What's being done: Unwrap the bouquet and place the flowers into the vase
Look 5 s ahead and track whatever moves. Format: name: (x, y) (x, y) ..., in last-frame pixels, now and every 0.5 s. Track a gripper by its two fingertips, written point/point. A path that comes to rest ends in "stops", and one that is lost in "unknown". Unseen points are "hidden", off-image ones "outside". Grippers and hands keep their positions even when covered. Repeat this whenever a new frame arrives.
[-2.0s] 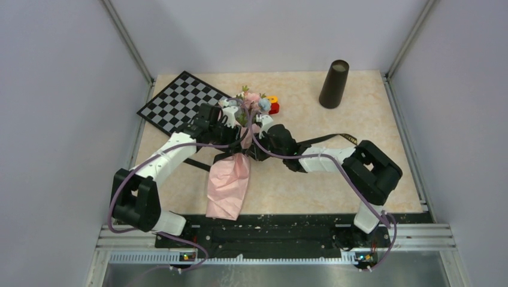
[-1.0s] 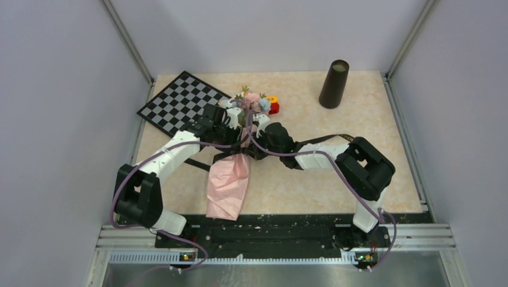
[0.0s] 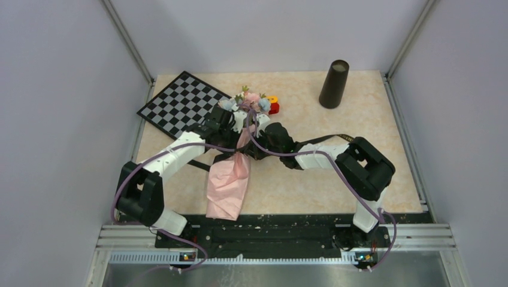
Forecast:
robot's left gripper: (235, 151)/(236, 152) (233, 148)/(233, 148) (234, 148)/(235, 148) (231, 148)/(231, 148) (221, 154)/(221, 154) (218, 159)/(218, 159) (221, 157)/(221, 157) (221, 157)/(221, 157) (222, 158)/(222, 158) (221, 159)/(221, 159) (217, 158)/(217, 158)
robot's right gripper: (245, 151)/(245, 151) (246, 150)/(246, 150) (250, 151)/(250, 151) (254, 155)/(254, 155) (258, 157)/(258, 157) (261, 161)/(261, 160) (246, 147)/(250, 144) (237, 149)/(243, 145) (236, 152)/(239, 149) (239, 150)/(239, 150) (247, 150)/(247, 150)

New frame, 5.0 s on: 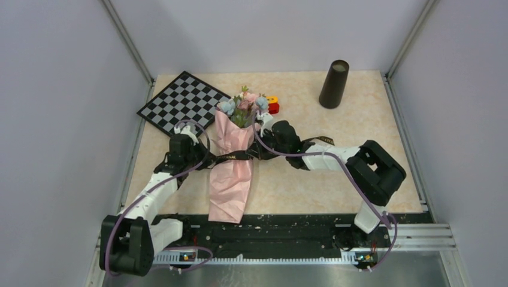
robot's left gripper: (217, 158)/(217, 158) (212, 158)/(212, 158) (208, 162)/(215, 157) (209, 145)/(226, 143) (233, 150)/(248, 163) (235, 154)/(247, 168) (239, 153)/(244, 160) (240, 154)/(242, 156) (241, 153)/(241, 153) (239, 152)/(241, 154) (237, 154)/(242, 160)
robot's right gripper: (247, 150)/(247, 150) (257, 152)/(257, 152) (259, 155)/(262, 154) (261, 148)/(268, 145) (268, 140)/(275, 138) (275, 143)/(280, 142) (275, 143)/(280, 142) (274, 144)/(279, 143) (267, 149)/(272, 147) (257, 148)/(262, 147) (252, 148)/(257, 147)

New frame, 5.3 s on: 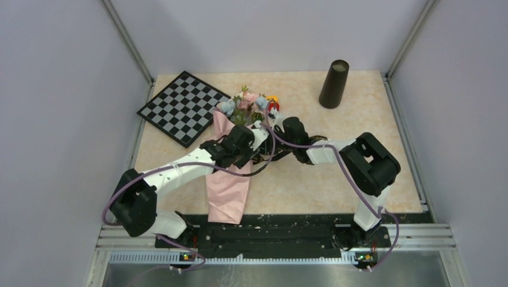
black ribbon with gold lettering: (258, 156) (258, 156) (258, 156) (257, 156) (255, 155) (250, 155) (244, 158) (238, 161) (231, 164) (228, 165) (227, 163)
robot's left gripper: (237, 152)/(244, 159) (238, 152)/(244, 158) (241, 155)/(242, 155) (239, 149)/(239, 149) (228, 150)/(228, 150) (208, 149)/(208, 149) (196, 162)/(196, 162) (187, 169)/(187, 169) (183, 168)/(183, 168) (179, 167)/(179, 167) (174, 170)/(179, 164)
robot's right gripper: (252, 150)/(254, 150) (259, 150)/(259, 150) (265, 151)/(265, 151) (269, 152)/(269, 152) (272, 152)/(272, 152) (276, 154)/(276, 154) (282, 160)/(282, 160) (275, 156)/(287, 155) (237, 147)/(245, 138) (231, 160)/(238, 151) (240, 151)/(240, 151)

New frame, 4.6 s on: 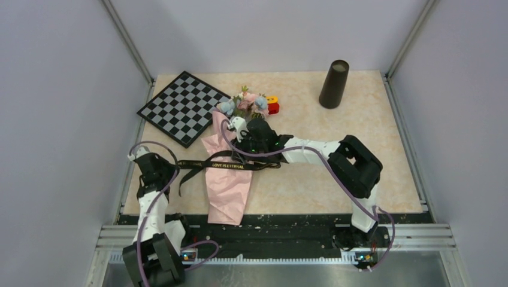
black ribbon with gold lettering: (227, 165) (227, 163) (234, 162) (243, 161) (246, 161) (249, 160) (248, 158) (246, 159) (246, 164) stops
robot's left gripper: (177, 167)/(177, 167) (171, 172)/(182, 159) (188, 153)/(207, 146) (223, 151)/(243, 159) (237, 159)/(251, 167) (247, 166)/(248, 166) (226, 145)/(226, 145) (171, 148)/(171, 148) (164, 163)/(173, 144) (197, 166)/(212, 156) (207, 181)/(222, 171)
robot's right gripper: (232, 158)/(235, 153) (244, 146)/(244, 146) (268, 146)/(268, 146) (284, 150)/(284, 150) (287, 150)/(287, 150) (294, 151)/(294, 151) (311, 146)/(311, 146) (326, 146)/(326, 146) (322, 143)/(339, 152) (281, 163)/(295, 161) (251, 182)/(261, 179)

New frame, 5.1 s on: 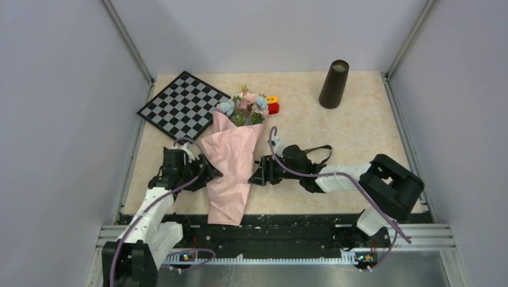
pink and purple wrapping paper: (232, 166) (233, 164) (238, 153) (240, 150) (240, 150) (240, 150) (240, 150) (240, 150) (242, 150) (246, 151) (250, 152)
pink and blue flowers: (244, 109) (243, 107) (246, 99) stops
robot's left gripper: (210, 182)/(222, 174) (219, 180)/(225, 176) (228, 174)/(232, 171) (219, 158)/(235, 150) (195, 132)/(214, 125) (185, 137)/(202, 127) (176, 136)/(192, 125) (176, 137)/(192, 126) (177, 138)/(193, 127) (181, 140)/(196, 129) (200, 145)/(216, 137)
robot's right gripper: (248, 180)/(256, 178) (246, 174)/(248, 174) (256, 158)/(258, 158) (258, 153)/(269, 150) (255, 153)/(270, 146) (238, 168)/(253, 156) (222, 182)/(236, 166) (224, 182)/(235, 170) (235, 173)/(235, 173) (264, 162)/(264, 162) (284, 169)/(291, 169)

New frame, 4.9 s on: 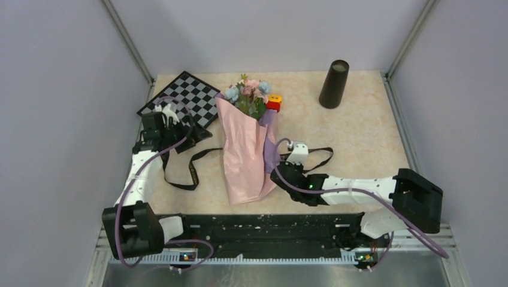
pink and purple wrapping paper: (248, 152) (255, 153) (262, 154) (264, 154) (264, 154) (264, 154) (264, 154) (267, 154) stops
robot's left gripper: (196, 143)/(211, 134) (205, 149)/(221, 141) (207, 149)/(223, 142) (205, 149)/(221, 143) (216, 152)/(229, 144) (225, 158)/(232, 154) (230, 157)/(230, 157) (230, 156)/(230, 156) (230, 156)/(230, 156) (229, 156)/(229, 156) (217, 155)/(233, 148)
robot's right gripper: (281, 168)/(283, 168) (292, 166)/(312, 171) (287, 139)/(310, 138) (245, 145)/(262, 139) (249, 151)/(260, 147) (251, 152)/(262, 148) (263, 154)/(273, 151) (279, 150)/(290, 149) (300, 148)/(312, 148) (317, 146)/(329, 149) (319, 134)/(333, 137)

